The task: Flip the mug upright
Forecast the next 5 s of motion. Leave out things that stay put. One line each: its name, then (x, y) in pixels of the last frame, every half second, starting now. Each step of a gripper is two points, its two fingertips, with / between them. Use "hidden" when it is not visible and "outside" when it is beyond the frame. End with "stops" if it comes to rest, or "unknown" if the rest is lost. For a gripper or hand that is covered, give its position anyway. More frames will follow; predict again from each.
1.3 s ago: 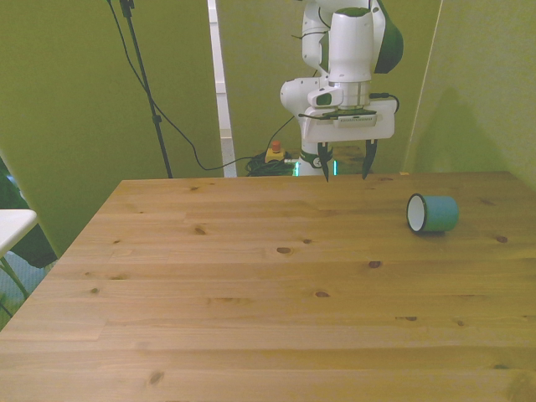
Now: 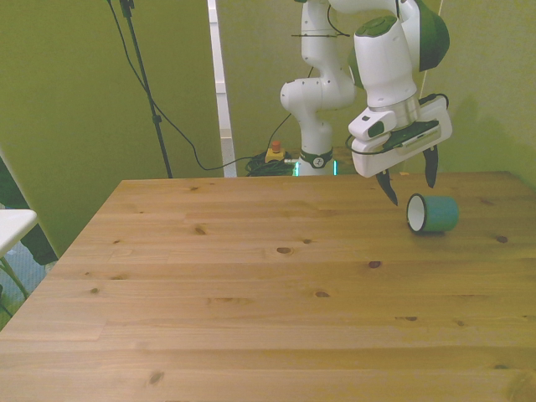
teal enamel mug: (432, 214) (432, 214) (432, 214) (432, 214) (433, 214) (434, 214) (438, 213) (443, 211) (449, 208) (441, 189) (426, 173)
gripper: (395, 201)/(429, 185) (405, 203)/(436, 182) (408, 209)/(438, 185) (425, 217)/(452, 190) (440, 214)/(464, 185) (446, 211)/(469, 181) (447, 210)/(468, 184) (454, 203)/(463, 192) (461, 194)/(461, 194) (455, 173)/(455, 173) (441, 163)/(441, 163)

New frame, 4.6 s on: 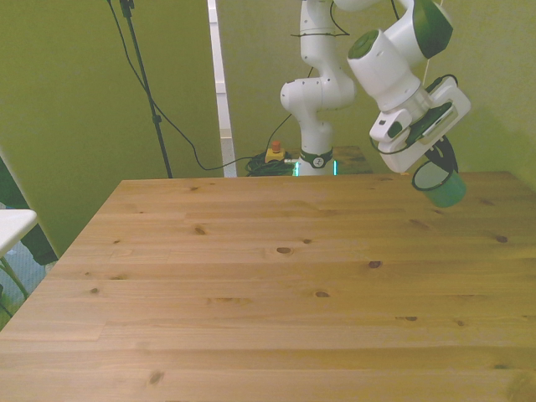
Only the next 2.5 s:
teal enamel mug: (439, 183) (423, 171) (412, 181) (401, 191) (397, 198) (394, 201)
gripper: (452, 170)/(452, 170) (439, 161)/(439, 161) (422, 174)/(422, 174) (416, 187)/(416, 187) (413, 195)/(413, 195) (413, 195)/(413, 195)

